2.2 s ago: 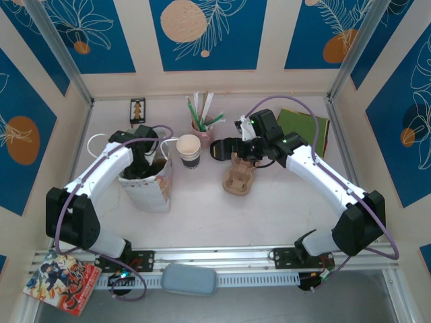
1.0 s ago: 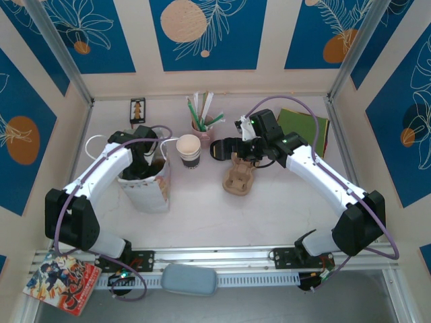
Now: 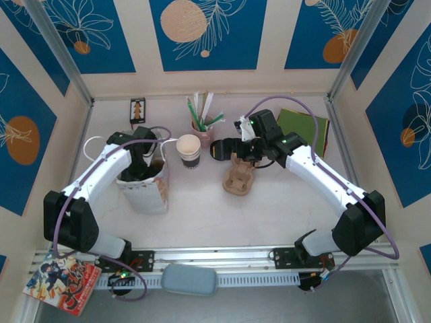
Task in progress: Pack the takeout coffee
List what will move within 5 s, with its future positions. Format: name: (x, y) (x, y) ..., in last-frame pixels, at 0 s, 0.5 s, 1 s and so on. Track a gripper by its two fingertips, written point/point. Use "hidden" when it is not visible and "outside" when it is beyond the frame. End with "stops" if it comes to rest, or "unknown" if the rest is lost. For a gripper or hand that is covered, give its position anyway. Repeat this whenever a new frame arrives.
robot's right gripper: (216, 154)/(236, 154) (216, 153)/(236, 154) (219, 152)/(239, 153) (222, 151)/(242, 153) stops

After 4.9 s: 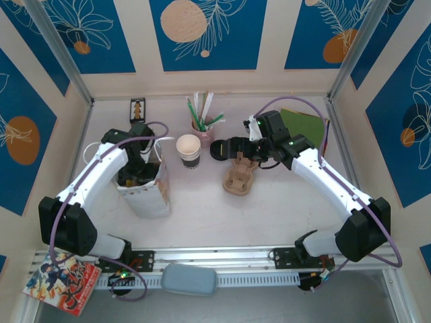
robot's left gripper: (132, 185)/(158, 184) (133, 183)/(158, 183) (132, 182)/(158, 182) (132, 182)/(158, 181) (132, 182)/(158, 181) (132, 180)/(158, 179) (133, 178)/(156, 176) (132, 165)/(154, 162) (119, 149)/(140, 144) (123, 116)/(144, 111) (178, 100)/(198, 101)
robot's right gripper: (225, 151)/(245, 153) (224, 151)/(245, 153) (224, 151)/(244, 153) (224, 151)/(244, 154) (224, 151)/(244, 154) (224, 151)/(244, 154) (224, 151)/(244, 154) (224, 151)/(244, 154) (223, 152)/(244, 154) (223, 147)/(243, 149) (232, 145)/(253, 147)

